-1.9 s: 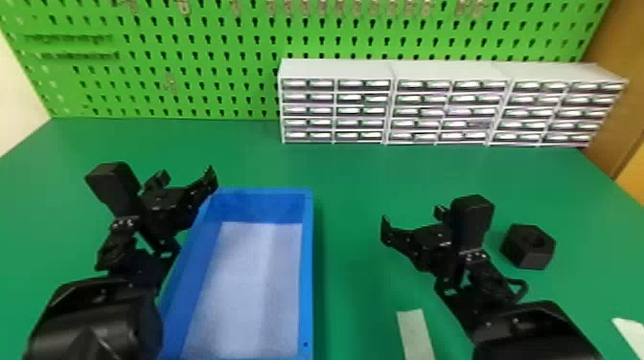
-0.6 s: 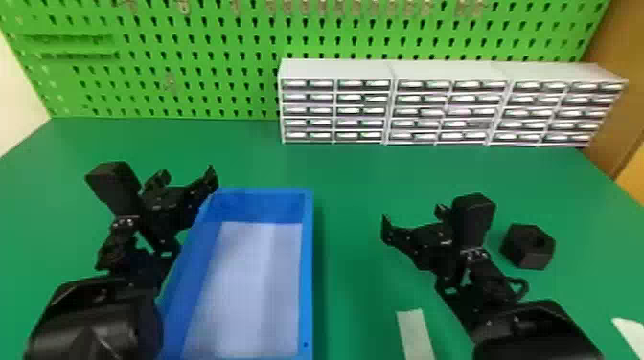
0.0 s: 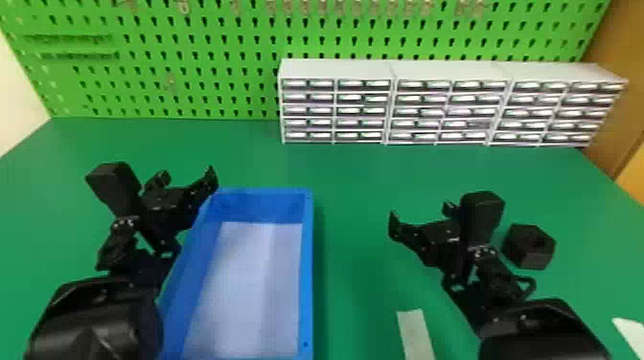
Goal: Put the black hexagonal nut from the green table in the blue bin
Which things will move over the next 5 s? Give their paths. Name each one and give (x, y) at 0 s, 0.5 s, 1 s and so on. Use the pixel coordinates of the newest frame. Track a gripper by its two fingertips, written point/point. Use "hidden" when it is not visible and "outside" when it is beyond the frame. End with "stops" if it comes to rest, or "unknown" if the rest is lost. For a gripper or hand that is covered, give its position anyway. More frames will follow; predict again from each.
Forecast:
robot's right gripper: (393, 211)/(442, 203) (411, 201)/(462, 197) (437, 191)/(490, 189) (467, 186)/(522, 188) (487, 191)/(544, 196) (513, 204)/(572, 210) (519, 206)/(578, 212) (506, 206)/(561, 211) (497, 211)/(549, 215) (484, 228)/(534, 232) (482, 234)/(531, 238)

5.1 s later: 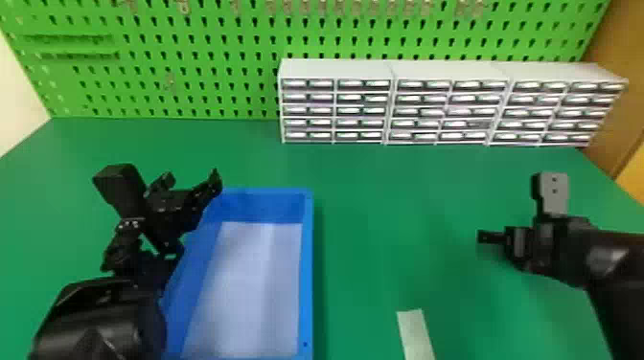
black hexagonal nut: (528, 246) (528, 246) (527, 247) (526, 247) (524, 247) (518, 246) (512, 244) (508, 225) (504, 206) (498, 169) (495, 139)
robot's right gripper: (482, 235)/(530, 240) (483, 231)/(532, 237) (484, 240)/(532, 249) (496, 248)/(520, 253) (497, 249)/(513, 252) (492, 246)/(509, 249) (487, 238)/(503, 241) (486, 223)/(497, 225) (482, 201)/(494, 202) (476, 165)/(487, 166) (472, 135)/(484, 135)

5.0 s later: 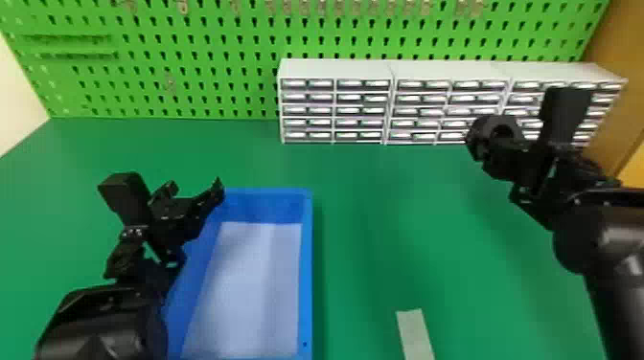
black hexagonal nut: (495, 139) (486, 117) (475, 113) (449, 116) (410, 122) (373, 131) (346, 140) (323, 150) (304, 158) (289, 166) (273, 174)
robot's right gripper: (472, 135)/(484, 135) (466, 107)/(478, 107) (453, 111)/(466, 110) (427, 114)/(439, 113) (388, 123)/(400, 121) (353, 133)/(364, 130) (325, 144)/(335, 140) (304, 154)/(314, 151) (283, 163)/(294, 159) (269, 170)/(280, 166) (252, 181)/(263, 177)

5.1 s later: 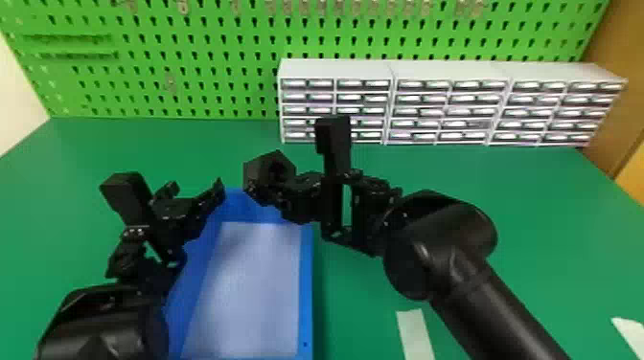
black hexagonal nut: (270, 176) (260, 182) (253, 200) (224, 265) stops
robot's left gripper: (177, 183)/(218, 180) (176, 183)/(218, 180) (176, 182)/(217, 179) (177, 183)/(218, 180) (178, 183)/(219, 179) (182, 178)/(223, 175) (181, 169)/(223, 167) stops
robot's right gripper: (249, 181)/(260, 177) (239, 188)/(250, 183) (238, 191)/(254, 185) (238, 195)/(279, 180) (245, 193)/(287, 177) (268, 180)/(310, 167) (301, 167)/(342, 156) (345, 149)/(387, 142) (376, 141)/(420, 136) (412, 135)/(459, 132) (454, 140)/(504, 139)

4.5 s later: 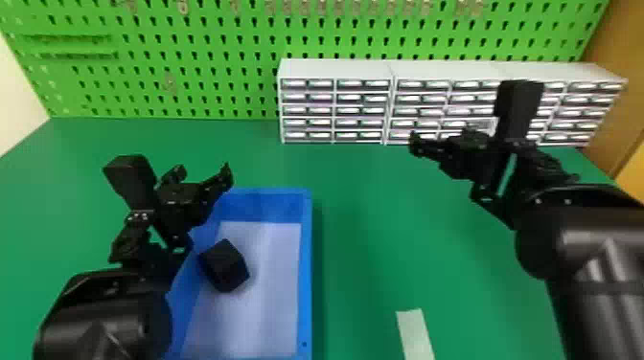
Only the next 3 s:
robot's right gripper: (412, 135)/(459, 132) (454, 140)/(504, 139) (488, 149)/(543, 148) (494, 156)/(551, 154) (491, 166)/(549, 161) (490, 175)/(550, 169) (478, 189)/(535, 184)

